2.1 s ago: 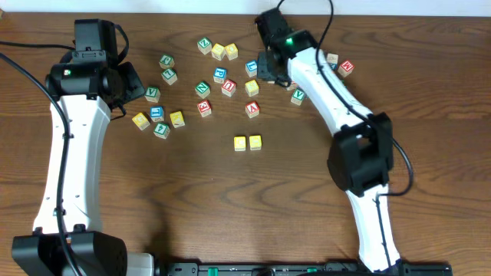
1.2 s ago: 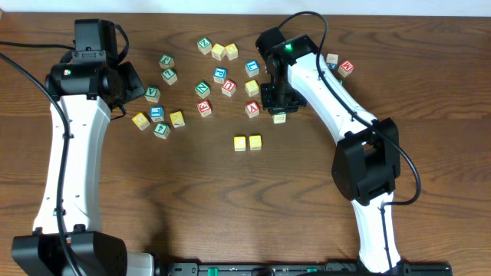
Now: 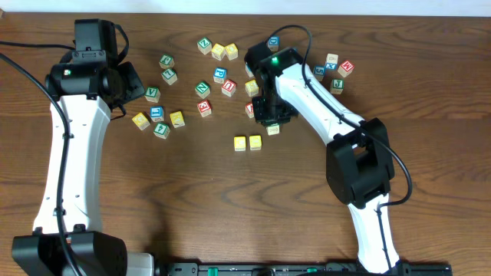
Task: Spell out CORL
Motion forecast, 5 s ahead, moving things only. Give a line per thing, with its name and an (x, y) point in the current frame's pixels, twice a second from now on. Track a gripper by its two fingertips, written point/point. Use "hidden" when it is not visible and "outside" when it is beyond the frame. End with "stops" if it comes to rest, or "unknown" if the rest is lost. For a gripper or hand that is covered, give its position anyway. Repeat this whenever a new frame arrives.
blue L block: (252, 68) hidden hidden (252, 68) (252, 68) hidden hidden hidden hidden (278, 100) (283, 117)
robot's right gripper: (268, 125)/(275, 124) (268, 134)/(275, 133) (267, 135)/(277, 133) (260, 92)/(276, 90) (268, 60)/(287, 60) (254, 40)/(271, 43) (240, 58)/(257, 63) (245, 66)/(255, 67) (252, 70)/(259, 70) (272, 94)/(279, 92) (280, 121)/(286, 118)

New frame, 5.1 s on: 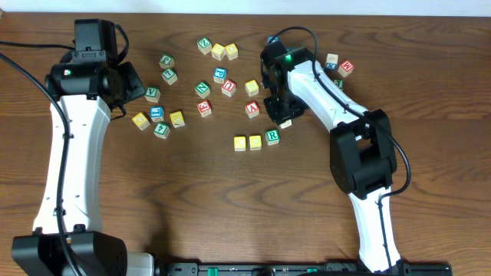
blue L block: (285, 121) (285, 122) (285, 123) (285, 123) (286, 126) (287, 133) (287, 134) (287, 134) hidden hidden hidden
robot's left gripper: (112, 94)/(130, 87) (112, 94)/(130, 87) (120, 95)/(138, 88) (149, 99)/(166, 94) (149, 99)/(166, 94) (156, 99)/(173, 94) (156, 93)/(174, 89) (113, 89)/(132, 82) (102, 92)/(122, 85) stops
robot's right gripper: (279, 122)/(289, 119) (274, 109)/(289, 104) (278, 107)/(285, 107) (283, 113)/(286, 113) (284, 119)/(285, 118) (281, 126)/(281, 126) (277, 105)/(279, 105) (241, 116)/(244, 114) (215, 153)/(217, 152) (230, 151)/(232, 150) (243, 147)/(244, 146)

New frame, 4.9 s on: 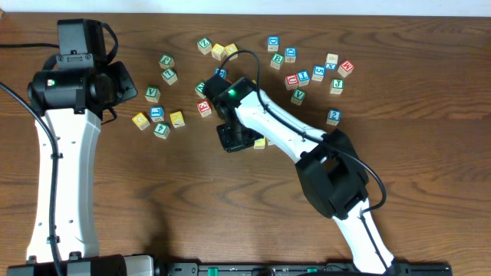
yellow O block: (259, 142) (268, 140) (271, 138) hidden hidden hidden hidden hidden hidden hidden hidden
green R block: (272, 137) (279, 136) (283, 136) hidden hidden hidden (284, 136) (284, 136) (284, 136) hidden hidden
robot's right gripper: (240, 148)/(241, 148) (248, 142)/(249, 141) (253, 138)/(253, 138) (261, 138)/(261, 138) (270, 152)/(270, 152) (272, 148)/(272, 148) (271, 144)/(271, 144) (270, 141)/(271, 141) (275, 135)/(275, 135) (282, 149)/(282, 149) (285, 147)/(285, 147)

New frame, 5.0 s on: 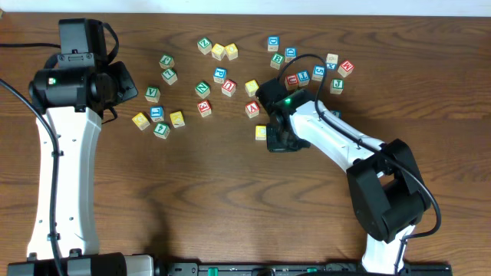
robot's left gripper: (103, 93)/(122, 86) (103, 93)/(122, 86) (103, 93)/(122, 86) (103, 93)/(122, 86) (103, 93)/(122, 86) (103, 93)/(122, 86) (103, 93)/(122, 86) (103, 93)/(122, 86) (103, 93)/(122, 86) (133, 93)/(151, 88) (194, 105)/(205, 104)
robot's right gripper: (285, 147)/(285, 147) (285, 144)/(285, 144) (285, 142)/(286, 142) (284, 140)/(285, 140) (285, 138)/(285, 138) (300, 143)/(300, 143) (299, 144)/(300, 144) (296, 140)/(298, 140) (296, 139)/(296, 139) (322, 126)/(325, 127) (313, 131)/(317, 132)

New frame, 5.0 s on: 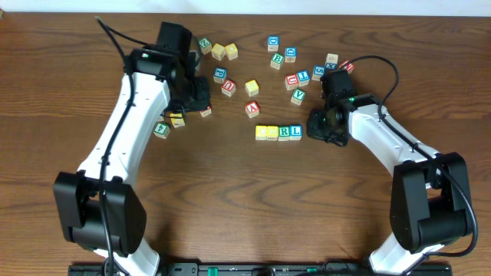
robot's left gripper: (194, 105)/(205, 104) (208, 110)/(219, 109) (209, 108)/(219, 107) (209, 108)/(219, 107) (206, 105)/(217, 104) (120, 86)/(154, 78) (113, 88)/(156, 77) stops
robot's right gripper: (313, 131)/(317, 132) (308, 131)/(312, 132) (302, 132)/(306, 133) (296, 132)/(301, 132) (297, 133)/(300, 133) (314, 113)/(334, 113) (323, 119)/(365, 118) (338, 106)/(383, 107) (366, 131)/(410, 133) (352, 156)/(392, 156) (352, 156)/(392, 156)

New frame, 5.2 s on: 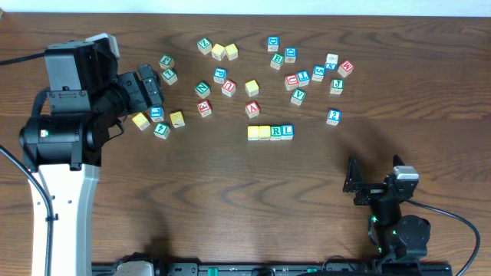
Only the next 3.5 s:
robot's left gripper: (113, 88)/(156, 77) (94, 103)/(143, 100) (114, 160)/(156, 156) stops

